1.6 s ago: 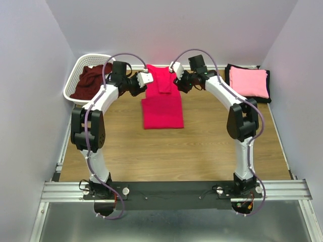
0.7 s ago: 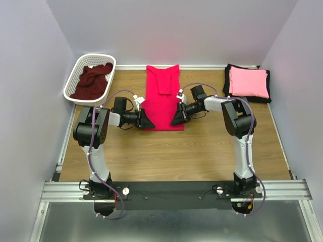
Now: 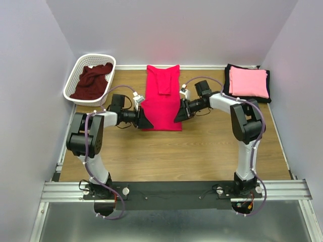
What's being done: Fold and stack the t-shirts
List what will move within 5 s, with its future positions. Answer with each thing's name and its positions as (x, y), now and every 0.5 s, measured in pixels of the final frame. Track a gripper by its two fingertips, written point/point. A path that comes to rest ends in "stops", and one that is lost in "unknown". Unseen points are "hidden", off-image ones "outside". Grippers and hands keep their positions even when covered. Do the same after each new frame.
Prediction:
bright red t-shirt: (163, 99) (163, 99) (163, 99) (163, 99) (163, 99) (163, 98) (165, 97) (169, 130) (168, 129) (167, 137) (166, 147)
robot's left gripper: (152, 124)/(153, 126) (147, 128)/(149, 129) (142, 108)/(143, 116) (148, 124)/(147, 131) (146, 126)/(144, 132) (146, 125)/(146, 125) (149, 113)/(149, 113) (152, 135)/(152, 135) (149, 116)/(149, 116) (149, 127)/(149, 127) (152, 122)/(151, 129)
robot's right gripper: (174, 121)/(175, 122) (178, 128)/(179, 128) (180, 125)/(183, 118) (176, 133)/(177, 127) (177, 132)/(177, 128) (178, 127)/(178, 127) (184, 110)/(184, 110) (190, 128)/(190, 128) (183, 115)/(183, 115) (182, 129)/(182, 129) (178, 125)/(180, 122)

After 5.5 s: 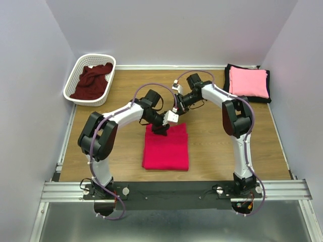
bright red t-shirt: (166, 147) (166, 147) (166, 147) (166, 146) (165, 143) (165, 142) (165, 141) (165, 141) (165, 141) (165, 140) (166, 138)
robot's left gripper: (168, 130)/(167, 135) (168, 137)/(168, 137) (168, 137)/(168, 137) (169, 130)/(169, 130) (168, 123)/(168, 123) (168, 123)/(168, 123) (168, 124)/(168, 124) (169, 127)/(169, 127) (169, 126)/(169, 126) (167, 121)/(167, 121) (167, 118)/(167, 119)
robot's right gripper: (170, 118)/(170, 118) (168, 119)/(169, 119) (164, 133)/(165, 133) (164, 133)/(165, 134) (165, 133)/(165, 134) (165, 133)/(165, 133) (165, 129)/(166, 129) (162, 120)/(164, 120) (165, 121)/(165, 121) (165, 124)/(165, 124) (165, 124)/(166, 124)

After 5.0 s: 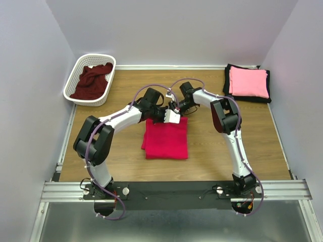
bright red t-shirt: (166, 138) (166, 138) (166, 138) (166, 138) (166, 132) (167, 128) (168, 123) (170, 116) (171, 116) (171, 114) (171, 113)
robot's left gripper: (167, 119)/(167, 119) (168, 103)/(168, 114) (161, 122)/(166, 130) (162, 119)/(166, 120) (155, 111)/(159, 110) (158, 117)/(162, 119) (157, 118)/(161, 116) (161, 119)/(165, 121) (161, 130)/(164, 128) (150, 111)/(156, 114) (180, 112)/(181, 121)
robot's right gripper: (165, 125)/(165, 125) (163, 103)/(169, 100) (171, 104)/(176, 103) (167, 118)/(172, 122) (168, 108)/(173, 113) (170, 109)/(174, 114) (171, 114)/(176, 121) (172, 112)/(176, 120) (172, 126)/(176, 135) (180, 118)/(184, 125) (197, 108)/(206, 113)

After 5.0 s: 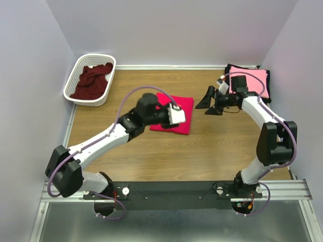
bright red t-shirt: (171, 113) (171, 113) (171, 113) (171, 113) (174, 114) (176, 114) (176, 113) (178, 109) (200, 92) (220, 81) (226, 79)
robot's left gripper: (178, 109)/(180, 119) (187, 130)/(186, 136) (188, 132)/(187, 138) (190, 128)/(190, 128) (195, 124)/(195, 124) (196, 121)/(196, 121) (196, 122)/(196, 122) (192, 117)/(193, 123) (170, 102)/(176, 117) (167, 107)/(173, 123) (166, 107)/(172, 123)
robot's right gripper: (196, 108)/(204, 113) (200, 110)/(208, 118) (199, 112)/(207, 121) (197, 112)/(204, 121) (194, 112)/(199, 123) (189, 113)/(190, 119) (186, 106)/(188, 111) (185, 104)/(185, 104) (204, 82)/(204, 82) (224, 68)/(224, 68) (229, 68)/(229, 68)

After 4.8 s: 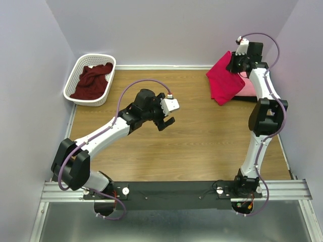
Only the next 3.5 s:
bright red t-shirt: (225, 80) (230, 77) (237, 73) (242, 73) (245, 76) (247, 81) stops
robot's left gripper: (166, 107)/(172, 123) (166, 107)/(172, 123) (166, 108)/(172, 123) (166, 108)/(172, 123) (166, 109)/(172, 124) (166, 108)/(172, 123) (156, 101)/(165, 114) (138, 88)/(150, 98)
robot's right gripper: (227, 68)/(227, 68) (233, 66)/(233, 66) (240, 59)/(240, 59) (246, 61)/(246, 61) (251, 65)/(252, 65) (252, 72)/(259, 70) (251, 67)/(266, 65) (244, 66)/(258, 65)

